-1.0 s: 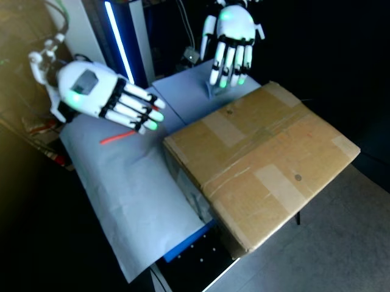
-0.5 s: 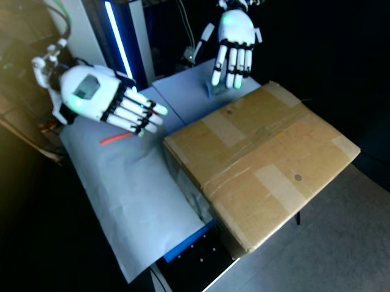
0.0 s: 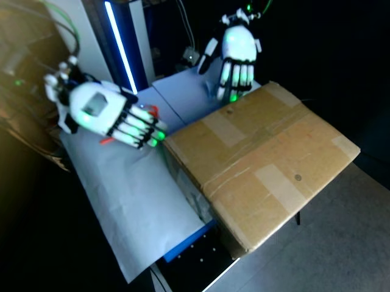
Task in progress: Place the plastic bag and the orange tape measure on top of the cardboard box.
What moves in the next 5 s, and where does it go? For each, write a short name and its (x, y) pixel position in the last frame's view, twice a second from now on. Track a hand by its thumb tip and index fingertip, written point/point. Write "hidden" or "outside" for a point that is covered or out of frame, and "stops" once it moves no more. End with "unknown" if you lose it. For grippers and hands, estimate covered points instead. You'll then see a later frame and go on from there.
orange tape measure: (146, 116) (146, 116) (146, 116) (146, 115) (147, 112) (154, 89) (158, 75) (170, 71) (207, 91) (234, 117) (239, 137)
crumpled plastic bag: (220, 88) (220, 88) (224, 87) (227, 87) (228, 85) (239, 66) (247, 47) (258, 49) (270, 63) (278, 94) (281, 111)
left robot hand: (136, 100)/(166, 127) (143, 100)/(172, 129) (143, 105)/(166, 126) (143, 108)/(162, 123) (144, 106)/(163, 119) (152, 82)/(171, 99) (160, 65)/(180, 88) (174, 57)/(198, 82) (213, 75)/(240, 96) (241, 100)/(266, 117) (247, 117)/(267, 134)
right robot hand: (200, 72)/(219, 99) (199, 80)/(219, 106) (209, 83)/(223, 101) (218, 86)/(226, 97) (219, 85)/(225, 96) (229, 64)/(233, 75) (236, 46)/(243, 56) (248, 41)/(256, 60) (260, 52)/(272, 77) (263, 78)/(274, 108) (262, 96)/(273, 124)

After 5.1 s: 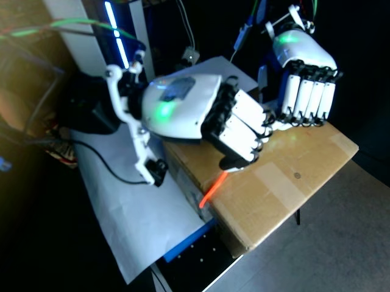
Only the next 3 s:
orange tape measure: (239, 141) (235, 139) (235, 135) (232, 133) (225, 125) stops
left robot hand: (247, 120)/(266, 137) (247, 123)/(264, 137) (249, 117)/(274, 135) (255, 107)/(288, 117) (245, 93)/(281, 103) (230, 78)/(266, 78) (189, 32)/(233, 14)
right robot hand: (261, 99)/(273, 127) (258, 106)/(277, 139) (254, 101)/(284, 130) (252, 92)/(311, 97) (253, 85)/(314, 79) (252, 72)/(316, 59) (258, 53)/(324, 11)

